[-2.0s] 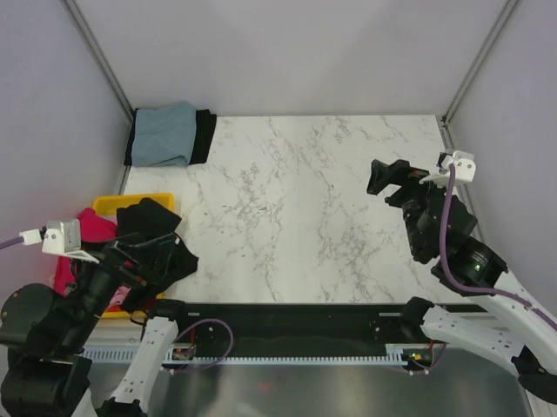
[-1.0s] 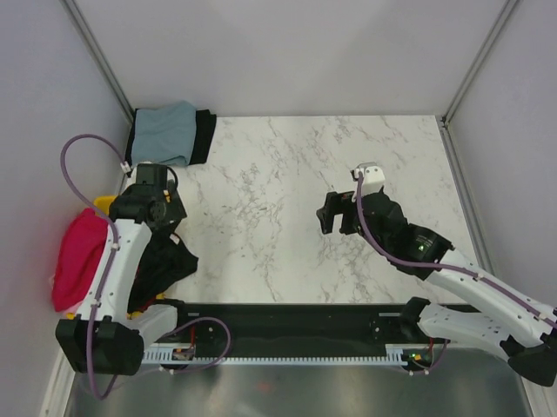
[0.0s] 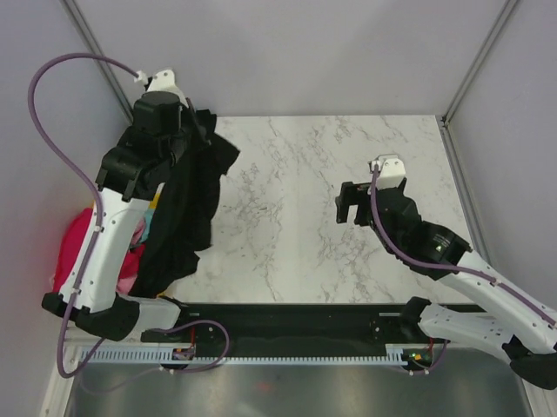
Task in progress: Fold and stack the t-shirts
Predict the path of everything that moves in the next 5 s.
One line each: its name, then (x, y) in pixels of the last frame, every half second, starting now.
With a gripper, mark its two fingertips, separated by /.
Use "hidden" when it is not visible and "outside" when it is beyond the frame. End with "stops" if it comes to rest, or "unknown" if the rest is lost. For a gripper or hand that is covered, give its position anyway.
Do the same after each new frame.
black t-shirt: (184, 211) (279, 216) (278, 219) (278, 219) (279, 218) (285, 215) (302, 203) (289, 209) (286, 210) (284, 205) (280, 150)
robot's left gripper: (203, 130)/(203, 130) (337, 154)/(353, 157) (261, 165)/(290, 166) (218, 269)/(244, 260) (212, 277)/(234, 266) (225, 270)/(225, 270) (229, 198)/(229, 198) (210, 216)/(210, 216) (211, 219)/(211, 219) (210, 215)/(210, 215) (204, 93)/(204, 93)
robot's right gripper: (337, 198)/(370, 194) (379, 175)/(416, 182) (363, 196)/(394, 202) (345, 203)/(373, 209) (344, 208)/(371, 213) (349, 208)/(376, 213) (379, 201)/(403, 215) (365, 199)/(381, 211) (348, 191)/(362, 201) (355, 182)/(355, 182) (364, 92)/(364, 92)

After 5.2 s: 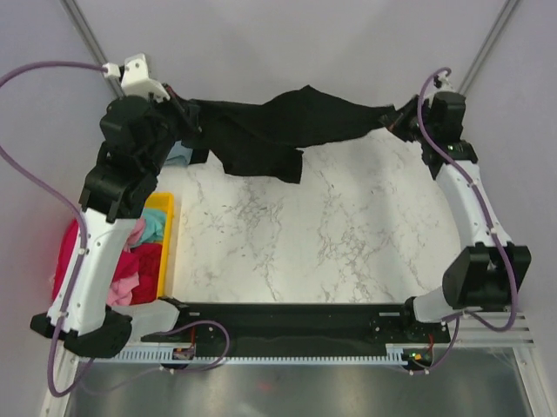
black t-shirt: (278, 131) (280, 201) (280, 204) (280, 204) (280, 204) (282, 199) (288, 187) (284, 177) (292, 182) (305, 188) (318, 200)
robot's left gripper: (198, 105)/(198, 105) (217, 229)/(217, 229) (220, 241)/(220, 241) (219, 239)/(219, 239) (220, 238)/(220, 238) (220, 238)/(220, 238) (218, 237)/(218, 237) (179, 176)/(179, 176) (143, 160)/(143, 160) (219, 69)/(221, 70) (226, 151)/(251, 152)
robot's right gripper: (382, 120)/(382, 120) (375, 191)/(397, 207) (304, 181)/(328, 184) (279, 174)/(298, 173) (290, 175)/(302, 174) (295, 175)/(297, 175) (304, 170)/(304, 170) (376, 123)/(376, 123) (470, 157)/(470, 157) (410, 96)/(410, 96) (370, 155)/(396, 155)

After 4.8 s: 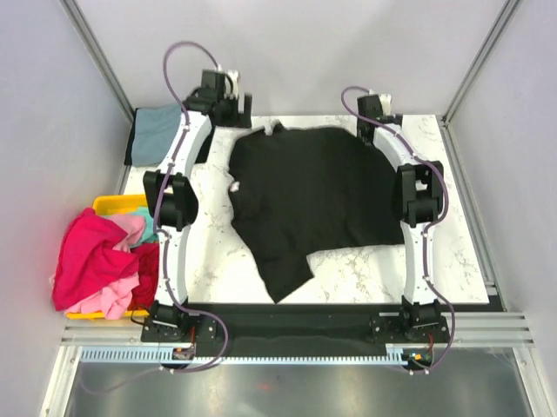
black t-shirt: (311, 199) (329, 202) (329, 202) (329, 202) (327, 206) (317, 210) (313, 218) stops
robot's left gripper: (227, 124)/(251, 127) (240, 157)/(267, 160) (262, 234)/(287, 237) (283, 249)/(306, 250) (293, 257)/(293, 257) (260, 265)/(261, 265) (246, 263)/(274, 263) (235, 279)/(261, 279) (236, 294)/(260, 294) (247, 297)/(269, 296) (258, 280)/(258, 280)
robot's right gripper: (370, 143)/(396, 143) (376, 154)/(403, 157) (392, 155)/(418, 164) (374, 156)/(389, 162) (381, 157)/(381, 157) (408, 155)/(412, 158) (408, 155)/(431, 168) (397, 237)/(415, 254) (402, 242)/(404, 243) (400, 242)/(400, 242) (398, 240)/(398, 240)

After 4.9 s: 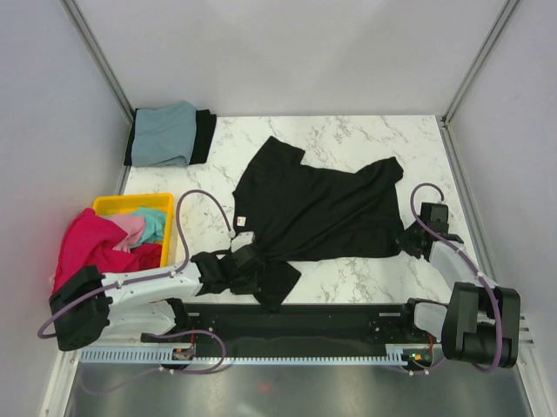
black t-shirt: (313, 218) (313, 203) (327, 203) (330, 187) (324, 169) (324, 164) (324, 164) (324, 165) (323, 175) (316, 204) (314, 217)
robot's left gripper: (257, 287)/(257, 287) (239, 194)/(239, 194) (176, 152)/(176, 152) (224, 90)/(254, 93) (224, 165)/(252, 165) (238, 213)/(262, 210) (249, 216)/(270, 213) (264, 216)/(264, 216) (260, 220)/(260, 220) (243, 248)/(243, 248) (216, 279)/(242, 274)
robot's right gripper: (397, 243)/(397, 243) (453, 148)/(453, 148) (531, 158)/(531, 158) (420, 121)/(441, 139) (411, 155)/(436, 172) (402, 186)/(424, 203) (411, 191)/(420, 200) (414, 194)/(414, 194) (417, 203)/(417, 203) (422, 227)/(422, 227) (422, 234)/(434, 261)

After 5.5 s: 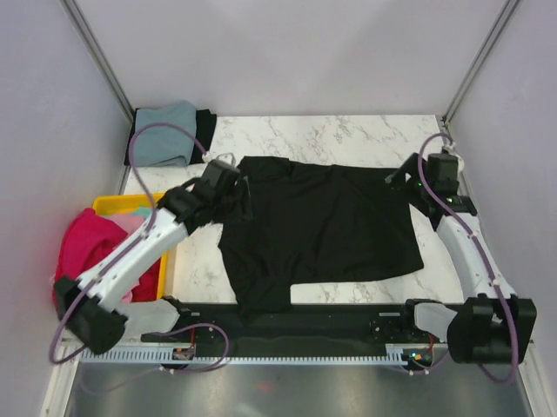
robot's left gripper: (232, 216)/(253, 213) (253, 174)/(263, 172) (253, 176)/(262, 174) (250, 177)/(260, 175) (249, 177)/(258, 175) (252, 178)/(260, 177) (255, 179)/(258, 179) (258, 177)/(258, 177) (261, 130)/(263, 129) (240, 133)/(255, 119) (229, 179)/(252, 173)
robot's right gripper: (389, 179)/(409, 197) (364, 191)/(385, 201) (361, 192)/(382, 201) (361, 193)/(382, 202) (360, 195)/(381, 204) (360, 196)/(381, 205) (360, 198)/(380, 207) (360, 198)/(380, 207) (359, 199)/(379, 207) (358, 199)/(380, 208) (367, 194)/(393, 206)

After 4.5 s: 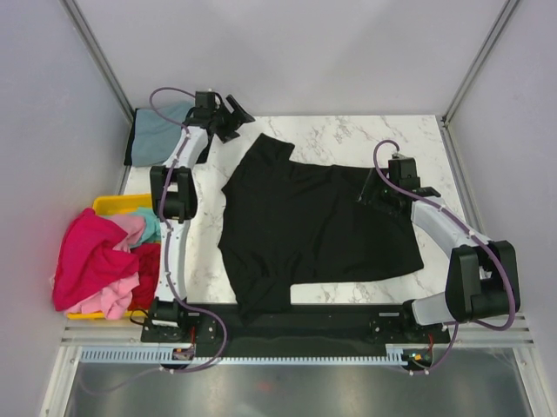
robot's left gripper: (240, 134)/(254, 120) (227, 170)/(250, 162) (231, 312)/(257, 315) (229, 327)/(251, 326) (230, 326)/(247, 325) (249, 309)/(267, 307) (233, 316)/(250, 314) (246, 317)/(249, 317) (254, 288)/(254, 288) (252, 258)/(252, 258) (254, 253)/(254, 253)
robot's right gripper: (358, 199)/(380, 208) (367, 194)/(393, 206) (365, 209)/(391, 220) (365, 210)/(391, 222) (364, 214)/(390, 225) (363, 215)/(389, 225) (363, 215)/(389, 226) (363, 216)/(390, 227) (371, 232)/(397, 246) (415, 249)/(430, 273) (412, 262)/(417, 269)

